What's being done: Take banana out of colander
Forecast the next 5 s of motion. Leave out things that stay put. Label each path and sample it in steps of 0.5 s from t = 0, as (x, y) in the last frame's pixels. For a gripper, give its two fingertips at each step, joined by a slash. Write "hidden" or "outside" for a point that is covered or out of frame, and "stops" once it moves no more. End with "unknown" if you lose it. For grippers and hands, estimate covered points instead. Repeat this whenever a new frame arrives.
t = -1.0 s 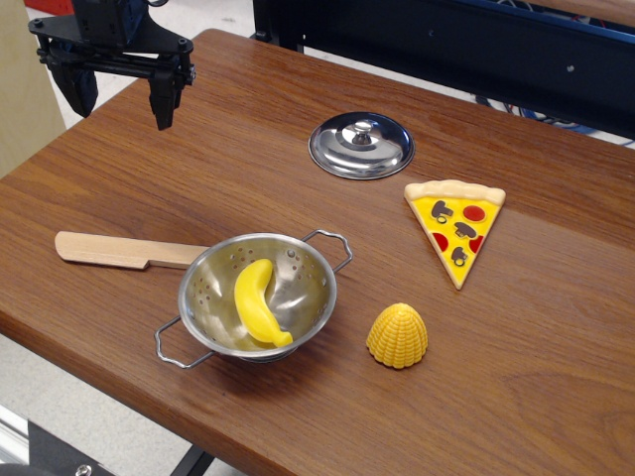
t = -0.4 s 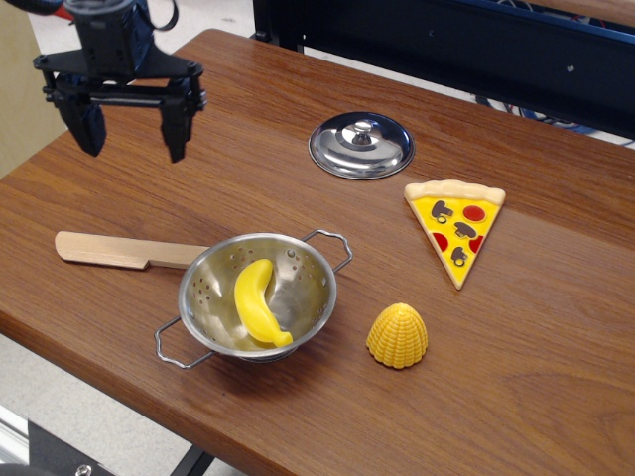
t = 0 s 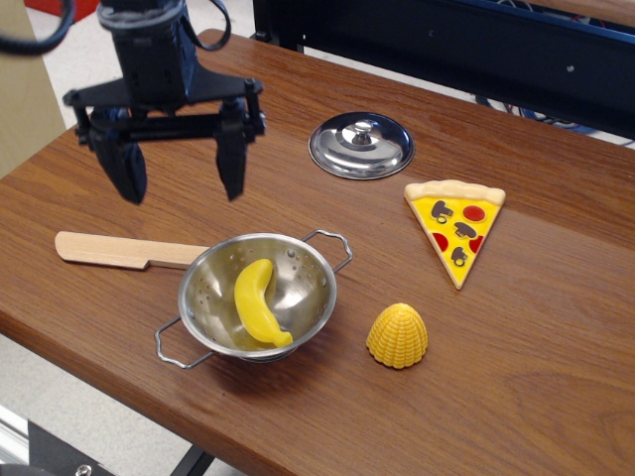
yellow toy banana: (257, 303) (257, 303) (257, 303) (257, 304) (258, 305) (261, 276) (259, 150) (213, 134) (176, 142) stops
black robot gripper: (135, 203)/(233, 199) (207, 267)/(305, 257) (230, 307)/(327, 295) (215, 331)/(310, 316) (222, 337)/(300, 325) (235, 300)/(282, 290) (237, 178)/(284, 164) (191, 157)/(230, 146) (156, 162)/(189, 153) (141, 162)/(204, 153) (138, 111)/(213, 98)

